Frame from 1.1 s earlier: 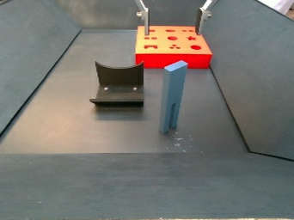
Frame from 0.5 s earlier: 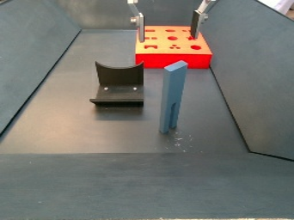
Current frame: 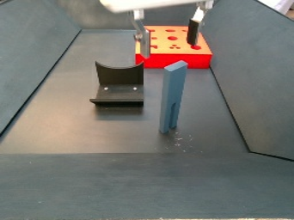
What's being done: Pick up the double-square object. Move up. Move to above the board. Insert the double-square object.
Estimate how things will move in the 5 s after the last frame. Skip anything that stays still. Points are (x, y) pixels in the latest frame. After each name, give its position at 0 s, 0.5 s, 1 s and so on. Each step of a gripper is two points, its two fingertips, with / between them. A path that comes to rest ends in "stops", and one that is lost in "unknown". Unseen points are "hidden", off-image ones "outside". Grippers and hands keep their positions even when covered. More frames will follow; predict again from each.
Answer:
blue double-square peg: (173, 97) (173, 97) (173, 97) (168, 99) (169, 100) (168, 82) (167, 63) (166, 45) (165, 18) (164, 9) (163, 0)
gripper: (149, 54)/(189, 44) (151, 78)/(185, 61) (150, 95)/(184, 76) (161, 96)/(181, 85) (165, 95)/(179, 87) (164, 95)/(179, 87) (166, 74)/(183, 66) (162, 35)/(179, 29) outside outside outside

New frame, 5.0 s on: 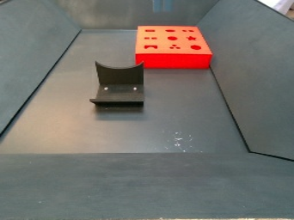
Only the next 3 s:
blue double-square peg: (163, 0) hidden hidden hidden hidden (151, 10) (152, 17)
gripper: outside outside outside outside outside outside/(157, 0) (146, 8)/(158, 8)

